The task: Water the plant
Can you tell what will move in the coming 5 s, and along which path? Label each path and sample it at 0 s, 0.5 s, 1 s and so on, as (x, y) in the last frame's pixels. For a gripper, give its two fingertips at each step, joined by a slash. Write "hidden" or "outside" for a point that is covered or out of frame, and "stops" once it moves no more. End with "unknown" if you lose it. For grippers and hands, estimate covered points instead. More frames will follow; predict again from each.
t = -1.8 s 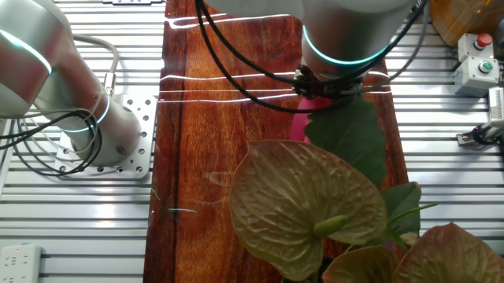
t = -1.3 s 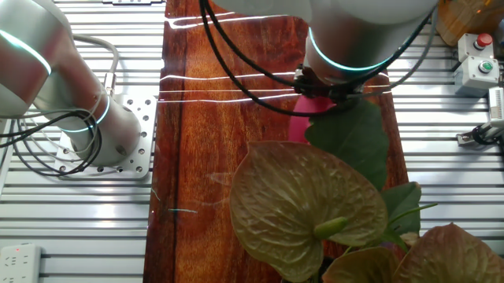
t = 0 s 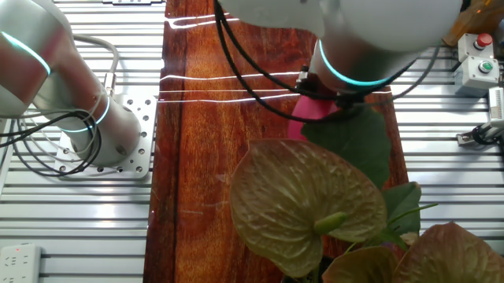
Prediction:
pink watering can: (313, 116) (314, 115) (314, 114) (313, 112) (312, 111) (312, 109) (313, 108) (315, 107) stops
black two-finger gripper: (309, 97)/(337, 102) (309, 96)/(338, 101) (310, 93)/(338, 99) (310, 92)/(338, 98) (309, 90)/(337, 97) (308, 88)/(337, 95) (309, 86)/(338, 93) (311, 88)/(340, 94) (312, 89)/(341, 94) (312, 92)/(341, 96) (312, 94)/(341, 98)

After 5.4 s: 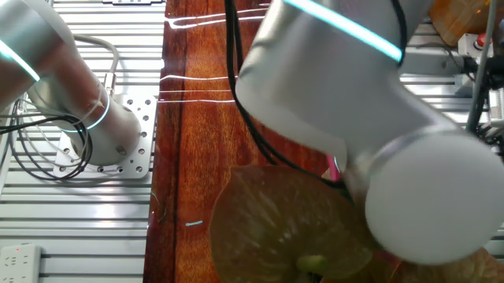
pink watering can: (317, 104) (317, 103) (317, 102) (317, 101) hidden hidden hidden hidden (315, 91) stops

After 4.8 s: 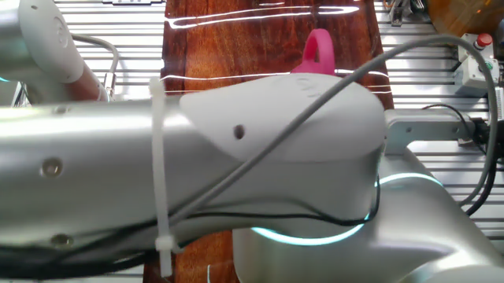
pink watering can: (314, 90) (314, 90) (314, 90) (314, 90) (314, 88) (313, 87) (313, 86) (313, 83) (313, 83) (313, 81) (313, 78)

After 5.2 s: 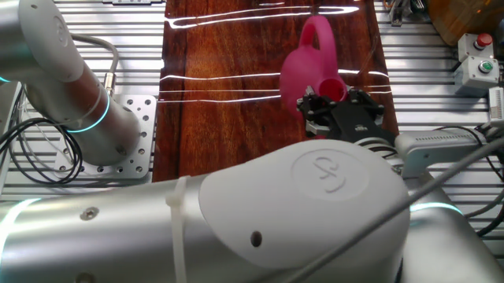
pink watering can: (313, 77) (312, 75) (314, 72) (315, 68) (316, 64) (315, 62) (315, 60) (315, 57) (314, 55) stops
black two-finger gripper: (311, 89)/(347, 86) (311, 87)/(347, 84) (312, 83)/(349, 80) (314, 80)/(351, 77) (314, 77)/(352, 74) (314, 76)/(353, 73) (314, 74)/(353, 70) (314, 71)/(353, 68) (313, 69)/(352, 66) stops

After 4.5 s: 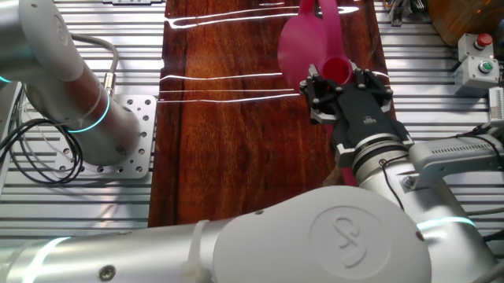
pink watering can: (314, 53) (314, 52) (314, 52) (313, 51) (312, 58) (312, 65) (310, 72) hidden hidden (302, 108) (301, 114)
black two-finger gripper: (313, 68)/(352, 64) (313, 67)/(352, 63) (313, 67)/(351, 63) (313, 67)/(351, 63) (313, 68)/(351, 65) (312, 69)/(351, 67) (311, 70)/(348, 70) (308, 70)/(344, 74) (306, 71)/(338, 80) (304, 72)/(332, 86) (302, 76)/(329, 90)

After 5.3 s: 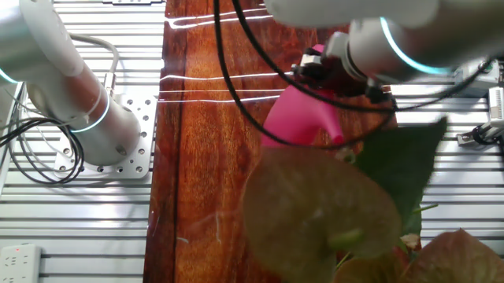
pink watering can: (300, 116) (296, 123) (297, 126) (298, 128) (298, 129) (300, 129) (301, 129) (300, 129) (303, 129) stops
black two-finger gripper: (302, 79)/(328, 92) (299, 86)/(328, 96) (299, 92)/(327, 101) (298, 94)/(327, 103) stops

